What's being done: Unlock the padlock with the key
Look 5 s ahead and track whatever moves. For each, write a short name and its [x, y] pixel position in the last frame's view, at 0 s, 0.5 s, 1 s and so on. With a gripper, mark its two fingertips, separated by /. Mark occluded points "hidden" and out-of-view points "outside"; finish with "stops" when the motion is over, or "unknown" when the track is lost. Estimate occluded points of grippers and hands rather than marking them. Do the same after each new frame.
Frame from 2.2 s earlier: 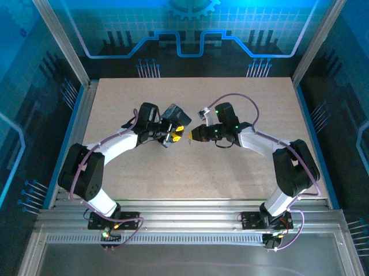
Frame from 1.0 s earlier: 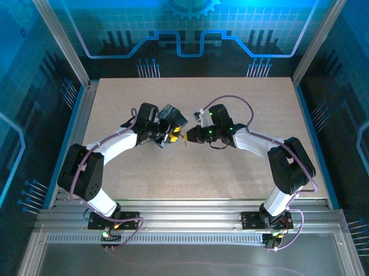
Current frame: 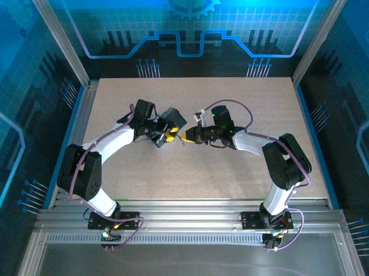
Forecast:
dark blue book-shaped lockbox: [163, 126] [162, 126] [162, 126] [159, 127] [154, 126] [151, 125] stops
small black padlock: [172, 133] [171, 133] [171, 134] [170, 135] [167, 136] [165, 139] stops
small silver keys on a ring: [182, 139] [181, 138] [180, 138] [180, 141] [181, 147] [185, 150] [190, 142] [189, 139] [188, 137] stops
robot's left gripper: [175, 136]/[178, 131] [175, 136]/[177, 131] [175, 136]/[177, 131] [173, 139]/[176, 134] [169, 137]/[172, 132] [164, 145]/[173, 135] [179, 139]/[185, 132] [185, 136]/[188, 132] [185, 135]/[187, 132] [186, 132]/[186, 132] [186, 130]/[186, 130]
robot's right gripper: [182, 137]/[182, 137] [181, 137]/[181, 137] [181, 135]/[181, 135] [181, 138]/[181, 138] [183, 145]/[183, 145] [186, 147]/[186, 147] [191, 138]/[191, 138] [190, 136]/[190, 136] [189, 134]/[189, 134] [188, 132]/[188, 132] [191, 132]/[192, 134]

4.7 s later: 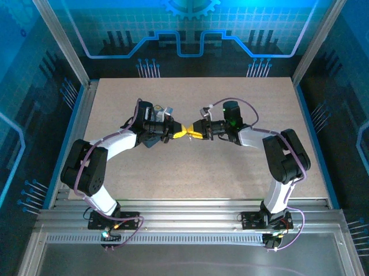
dark blue book-shaped lockbox: [151, 125] [151, 125] [151, 125] [151, 125] [151, 125] [151, 125] [151, 125] [151, 125] [156, 123] [166, 121] [173, 122]
small black padlock: [165, 139] [165, 139] [165, 139] [165, 139] [165, 139] hidden hidden hidden hidden [173, 132] [177, 130]
small silver keys on a ring: [189, 135] [188, 134] [187, 132] [186, 131] [189, 135] [193, 140] [193, 141] [194, 142] [195, 142] [195, 141] [193, 139]
robot's left gripper: [186, 131]/[186, 131] [186, 129]/[186, 129] [186, 128]/[186, 128] [185, 127]/[185, 127] [169, 130]/[176, 123] [160, 146]/[172, 140] [158, 143]/[169, 137] [159, 140]/[166, 135] [162, 141]/[166, 138] [174, 133]/[177, 128] [180, 132]/[183, 127]
robot's right gripper: [188, 131]/[189, 133] [191, 131]/[192, 133] [188, 132]/[189, 133] [187, 131]/[187, 131] [191, 137]/[191, 137] [196, 142]/[196, 142] [197, 143]/[197, 143] [196, 143]/[196, 143] [198, 145]/[198, 145] [200, 141]/[200, 141] [197, 141]/[197, 141]

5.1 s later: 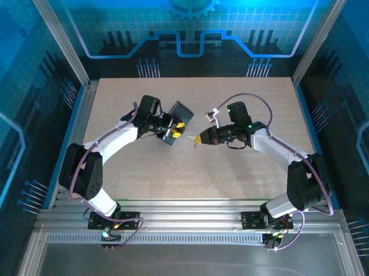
dark blue book-shaped lockbox: [174, 122] [174, 124] [174, 125] [174, 124] [173, 123] [172, 123] [170, 124] [168, 124] stops
small silver keys on a ring: [193, 139] [192, 136] [190, 135] [189, 134] [188, 134] [187, 134] [185, 134] [184, 135] [182, 135] [179, 135] [179, 135]
robot's left gripper: [181, 132]/[183, 126] [181, 133]/[184, 127] [181, 133]/[183, 128] [182, 133]/[184, 127] [181, 132]/[183, 126] [180, 131]/[182, 126] [179, 133]/[181, 128] [177, 132]/[179, 127] [177, 133]/[178, 127] [176, 133]/[178, 127] [174, 137]/[176, 131]
robot's right gripper: [196, 140]/[196, 140] [195, 137]/[195, 137] [193, 136]/[193, 136] [192, 136]/[192, 136] [191, 134]/[191, 134] [190, 135]/[190, 135] [188, 136]/[188, 136] [186, 135]/[186, 135] [183, 135]/[183, 135] [180, 134]/[181, 134] [195, 132]/[198, 131]

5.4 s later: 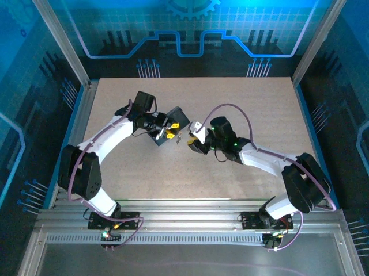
dark blue book-shaped lockbox: [167, 126] [167, 129] [166, 128] [166, 127] [165, 128] [165, 129] [165, 131] [164, 129] [171, 137] [176, 136] [181, 138]
small black padlock: [172, 131] [172, 133] [171, 132] [170, 131] [170, 132] [170, 133] [170, 134] [169, 133] [173, 132] [179, 131] [184, 131]
small silver keys on a ring: [179, 136] [179, 137] [176, 136] hidden hidden hidden [176, 137] [175, 137] [179, 135] [185, 133] [189, 134]
robot's left gripper: [175, 133]/[178, 128] [174, 136]/[177, 131] [174, 135]/[177, 130] [174, 135]/[176, 129] [173, 135]/[176, 130] [174, 137]/[176, 131] [173, 137]/[176, 131] [172, 136]/[175, 131] [158, 134]/[165, 123] [150, 129]/[156, 124] [164, 136]/[170, 133]
robot's right gripper: [188, 142]/[191, 137] [184, 137]/[186, 133] [179, 137]/[180, 133] [177, 135]/[179, 130] [177, 134]/[177, 134] [176, 133]/[179, 130] [177, 134]/[180, 133] [173, 134]/[173, 134] [180, 134]/[180, 134] [185, 132]/[185, 132] [189, 132]/[189, 132]

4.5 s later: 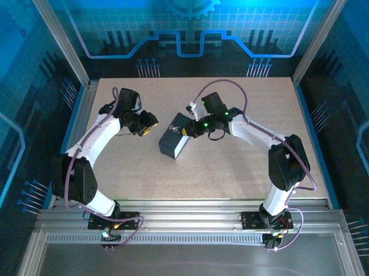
dark blue book-shaped lockbox: [176, 136] [181, 138] [183, 137] [183, 135] [186, 137] [186, 139] [186, 139] [185, 139] [183, 139] stops
small black padlock: [179, 131] [184, 131] hidden hidden hidden [191, 133] [191, 133] [191, 133] [189, 135] stops
small silver keys on a ring: [185, 133] [189, 134] hidden hidden hidden [197, 137] [197, 138] [198, 139] [193, 142] [190, 145] [190, 145]
robot's left gripper: [150, 130]/[156, 124] [164, 136]/[170, 133] [167, 136]/[172, 133] [168, 138]/[173, 136] [165, 136]/[170, 133] stops
robot's right gripper: [185, 132]/[185, 132] [189, 132]/[189, 132] [190, 131]/[190, 131] [190, 129]/[192, 126] [192, 134]/[193, 128] [195, 134]/[198, 127] [197, 126]/[203, 124] [194, 130]/[197, 130] [194, 134]/[196, 134] [193, 131]/[197, 133] [186, 136]/[193, 137]

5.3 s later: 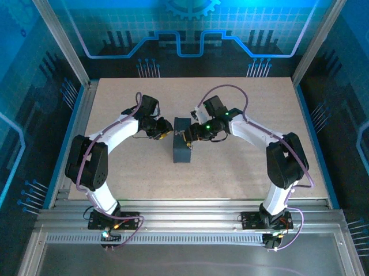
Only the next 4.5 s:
small black padlock: [187, 137] [188, 137] [188, 136] [188, 136] [191, 135] [194, 125] [209, 132] [228, 143] stops
small silver keys on a ring: [190, 145] [191, 144] [192, 143] [193, 142] [197, 141] [198, 132] [211, 139] [227, 150] stops
robot's left gripper: [167, 134]/[171, 132] [167, 134]/[171, 132] [167, 134]/[171, 132] [167, 135]/[172, 132] [171, 140]/[175, 138] [171, 139]/[175, 136] [162, 131]/[167, 127] [159, 131]/[164, 126] stops
robot's right gripper: [185, 139]/[192, 139] [186, 140]/[192, 140] [188, 135]/[192, 135] [189, 135]/[191, 135] [190, 130]/[191, 130] [193, 126]/[194, 127] [224, 132]/[225, 132] [226, 135]/[234, 138] [189, 129]/[206, 129] [179, 140]/[198, 136]

